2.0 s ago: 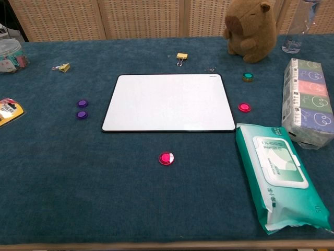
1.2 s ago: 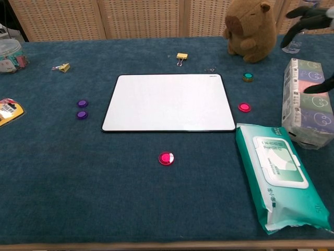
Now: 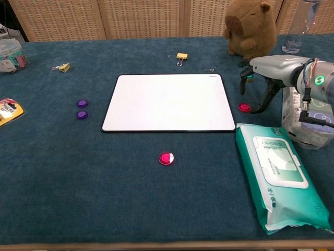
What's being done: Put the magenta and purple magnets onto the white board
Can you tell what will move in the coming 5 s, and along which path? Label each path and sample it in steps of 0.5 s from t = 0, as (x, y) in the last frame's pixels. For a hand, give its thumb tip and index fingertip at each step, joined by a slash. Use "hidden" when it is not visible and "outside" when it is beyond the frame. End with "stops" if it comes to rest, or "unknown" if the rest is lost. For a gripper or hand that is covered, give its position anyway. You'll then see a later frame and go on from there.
magenta round magnet: (244, 107) (244, 107) (244, 107) (236, 103) (212, 102) (195, 107) (194, 109) hidden hidden hidden hidden
right robot hand: (251, 112)/(242, 94) (248, 111)/(241, 97) (246, 112)/(240, 102) (237, 109)/(232, 98) (213, 108)/(209, 97) (197, 117)/(188, 101) (195, 138)/(177, 111) (156, 173)/(141, 148) (161, 167)/(148, 145) (165, 168)/(153, 147) (168, 166)/(159, 149)

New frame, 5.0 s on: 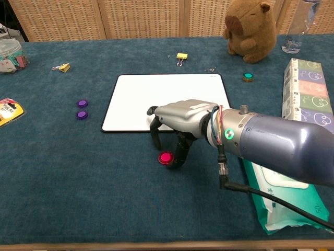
magenta round magnet: (165, 157) (161, 142) (175, 118) (190, 120) (188, 123) stops
left robot hand: outside outside outside outside outside outside (0, 99)/(33, 47) (32, 118)/(64, 74) (65, 116)/(85, 95) (77, 119)/(92, 103) (78, 120)/(89, 106)
right robot hand: (168, 166)/(159, 149) (164, 150)/(157, 134) (177, 126)/(172, 112) (192, 125)/(186, 112) (194, 121)/(185, 108) outside outside outside outside outside outside

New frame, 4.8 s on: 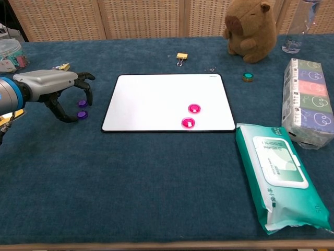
purple round magnet: (82, 115) (83, 115) (85, 114) (111, 107) (131, 116) stops
left robot hand: (77, 119)/(90, 104) (79, 120)/(88, 110) (82, 120)/(89, 109) (107, 113)/(116, 103) (127, 122)/(136, 110) (124, 115)/(145, 77) (101, 110)/(117, 84) (86, 107)/(98, 90) (81, 108)/(91, 94) (79, 109)/(87, 97) (78, 108)/(84, 98)

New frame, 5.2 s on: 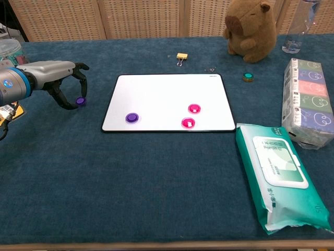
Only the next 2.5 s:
purple round magnet: (81, 101) (108, 87) (139, 98) (142, 99) (144, 102) (146, 102)
left robot hand: (77, 106)/(84, 96) (105, 93)/(112, 83) (136, 104)/(144, 94) (138, 105)/(145, 94) (141, 105)/(150, 91) (143, 104)/(156, 83)

